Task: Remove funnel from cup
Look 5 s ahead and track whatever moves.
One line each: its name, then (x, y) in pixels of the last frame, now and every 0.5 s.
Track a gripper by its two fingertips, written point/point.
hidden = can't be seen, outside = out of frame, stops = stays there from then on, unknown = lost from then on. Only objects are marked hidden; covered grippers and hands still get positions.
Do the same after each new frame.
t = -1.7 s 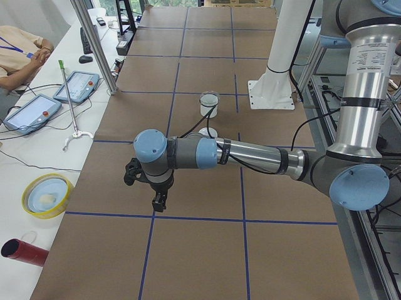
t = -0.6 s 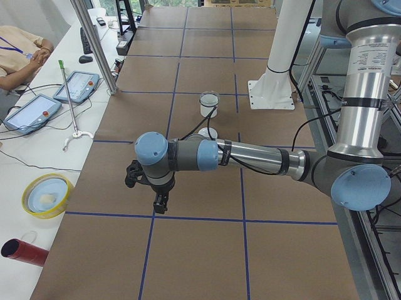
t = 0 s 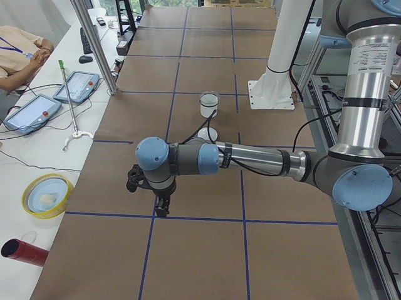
robot's left gripper: (166, 212)/(172, 189) (166, 210)/(172, 187) (163, 200)/(168, 177) (163, 170)/(164, 150) (168, 126)/(163, 110) (191, 104)/(184, 94) (205, 96)/(197, 88) (208, 96)/(202, 90) (208, 97)/(203, 92) (207, 96)/(206, 95) (207, 93)/(207, 92)

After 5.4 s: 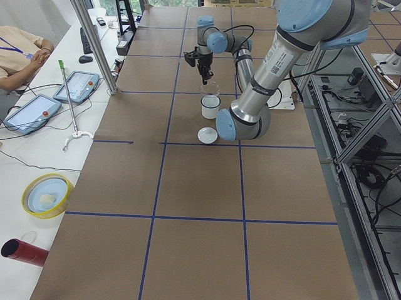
clear glass funnel: (210, 89) (179, 86) (163, 92) (149, 104) (139, 114) (142, 114) stops
robot's left gripper: (203, 84)/(202, 84) (174, 80)/(174, 79) (150, 87)/(149, 86) (133, 98)/(133, 98) (136, 105)/(136, 105) (141, 106)/(140, 105) (144, 109)/(140, 102) (156, 113)/(150, 100) (174, 122)/(169, 111) (195, 131)/(191, 119) (211, 131)/(206, 120)

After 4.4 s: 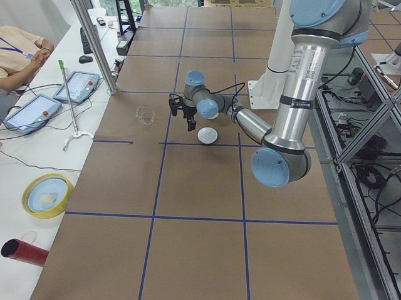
round white lid: (207, 136) (207, 136) (207, 136) (207, 136) (207, 136) (207, 136) (207, 136) (207, 131) (206, 120) (206, 106) (207, 99)
robot's left gripper: (190, 131)/(186, 119) (208, 131)/(203, 120) (213, 134)/(208, 123) (213, 135)/(208, 126) (211, 136)/(207, 128) (209, 137)/(206, 130) (208, 137)/(205, 132) (207, 129)/(205, 125) (199, 105)/(196, 100) (206, 97)/(203, 94) (209, 97)/(206, 94)

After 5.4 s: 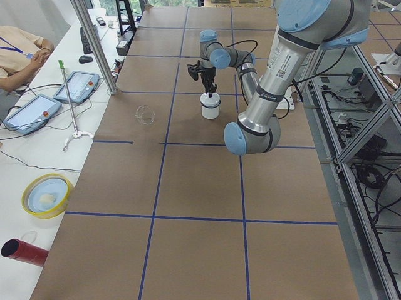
robot's left gripper: (211, 98)/(208, 95) (211, 99)/(208, 96) (211, 99)/(208, 95) (211, 99)/(209, 96) (212, 100)/(207, 93) (200, 95)/(196, 87) (174, 109)/(174, 98) (150, 151)/(155, 136) (140, 200)/(148, 178) (146, 216)/(154, 192) (158, 217)/(163, 193)

